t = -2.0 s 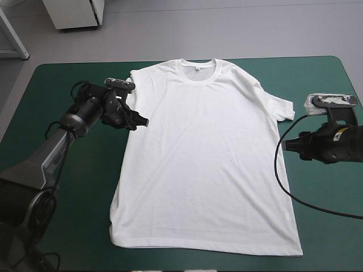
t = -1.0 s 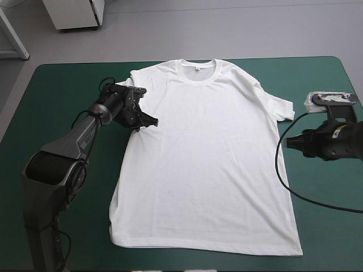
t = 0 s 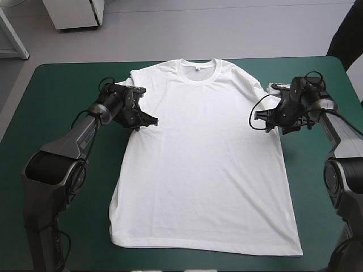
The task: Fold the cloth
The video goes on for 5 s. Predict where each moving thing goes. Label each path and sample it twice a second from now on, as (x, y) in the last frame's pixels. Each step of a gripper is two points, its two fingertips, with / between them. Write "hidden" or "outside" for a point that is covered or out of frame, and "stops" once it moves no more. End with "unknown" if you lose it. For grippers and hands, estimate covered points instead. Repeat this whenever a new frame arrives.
white T-shirt: (205, 160) (205, 160) (205, 132) (204, 102) (204, 83) (204, 81) (203, 79) (203, 105) (203, 134) (202, 158) (202, 159)
left gripper: (138, 131)/(136, 130) (138, 131)/(136, 130) (127, 91)/(124, 89) (114, 51)/(112, 48) (111, 30)/(108, 27) (123, 45)/(120, 42) (134, 60)/(132, 58) (132, 122)/(129, 120) (127, 172)/(124, 170) (122, 203)/(118, 201) (122, 190)/(113, 186)
right gripper: (267, 132)/(283, 134) (264, 133)/(280, 135) (279, 95)/(290, 95) (295, 56)/(301, 54) (302, 36)/(304, 33) (291, 49)/(294, 49) (281, 63)/(284, 64) (273, 128)/(275, 130) (273, 180)/(275, 182) (277, 213)/(281, 215) (283, 195)/(295, 198)

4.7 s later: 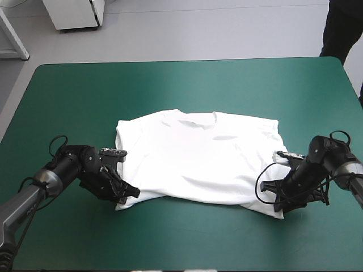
left gripper: (124, 204)/(115, 201) (119, 177)/(111, 172) (116, 160)/(108, 153) (116, 159)/(108, 152) (116, 159)/(108, 152) (116, 159)/(108, 152) (117, 159)/(109, 152) (117, 158)/(109, 151) (118, 157)/(110, 150) (119, 166)/(110, 159) (122, 185)/(111, 178)
right gripper: (275, 210)/(284, 212) (290, 181)/(304, 185) (296, 162)/(313, 167) (290, 164)/(305, 169) (287, 170)/(297, 172) (283, 167)/(285, 168) (260, 159)/(263, 160) (243, 166)/(248, 166) (239, 158)/(250, 160) (244, 151)/(258, 154) (257, 159)/(269, 163)

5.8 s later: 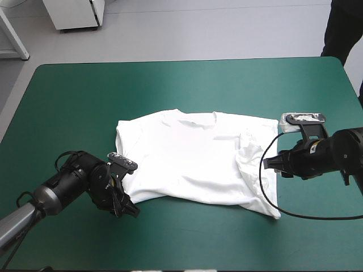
white T-shirt: (199, 159) (199, 159) (199, 159) (199, 157) (198, 148) (197, 139) (197, 132) (196, 127) stops
left gripper: (125, 214)/(113, 207) (125, 213)/(116, 208) (125, 212)/(119, 209) (125, 205)/(122, 203) (127, 176)/(124, 174) (128, 147)/(126, 145) (132, 126)/(129, 124) (137, 113)/(134, 111) (138, 113)/(135, 111) (140, 121)/(130, 118) (140, 108)/(128, 104)
right gripper: (277, 171)/(285, 176) (274, 186)/(280, 190) (271, 202)/(275, 204) (268, 207)/(272, 208) (268, 177)/(271, 179) (268, 147)/(271, 149) (265, 125)/(268, 126) (258, 112)/(261, 113) (252, 115)/(255, 116) (250, 115)/(258, 117) (256, 107)/(268, 109)

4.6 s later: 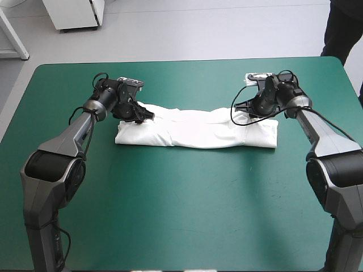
white T-shirt: (196, 128) (196, 128) (196, 128) (196, 128) (196, 128) (196, 128) (196, 128) (193, 126) (187, 121) (179, 116) (178, 116)
left gripper: (140, 122)/(129, 119) (143, 107)/(132, 103) (173, 115)/(164, 110) (192, 135)/(189, 133) (192, 135)/(190, 133) (193, 135)/(190, 133) (193, 135)/(190, 133) (193, 135)/(190, 133) (193, 135)/(190, 133) (193, 135)/(190, 133) (182, 128)/(179, 126)
right gripper: (250, 115)/(259, 117) (258, 107)/(269, 108) (265, 106)/(277, 108) (275, 100)/(287, 105) (270, 108)/(277, 116) (266, 116)/(268, 127) (261, 125)/(260, 137) (257, 128)/(256, 132) (243, 109)/(242, 112) (222, 96)/(222, 99) (220, 92)/(220, 94)

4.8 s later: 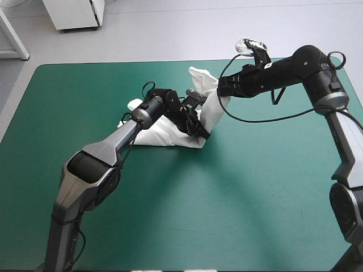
white T-shirt: (178, 116) (178, 116) (168, 121) (162, 125) (160, 126) (159, 126) (159, 126) (159, 126) (159, 126) (167, 126) (210, 119)
left gripper: (193, 135)/(190, 133) (169, 119)/(167, 117) (137, 146)/(136, 143) (118, 164)/(119, 160) (122, 165)/(122, 161) (125, 165)/(126, 162) (128, 163)/(128, 159) stops
right gripper: (220, 92)/(221, 95) (220, 91)/(220, 94) (177, 103)/(178, 106) (146, 114)/(146, 117) (133, 122)/(134, 125) (129, 123)/(131, 127) (163, 102)/(171, 106) (175, 110)/(183, 113) (183, 125)/(187, 128) (196, 134)/(198, 136) (240, 126)/(242, 128)

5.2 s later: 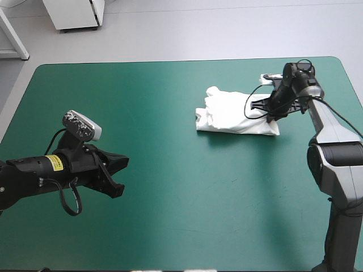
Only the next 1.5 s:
white T-shirt: (237, 113) (292, 112) (321, 116) (326, 117)
right gripper: (267, 120)/(269, 122) (324, 123)/(326, 125) (356, 130)/(359, 132) (359, 126)/(362, 129)

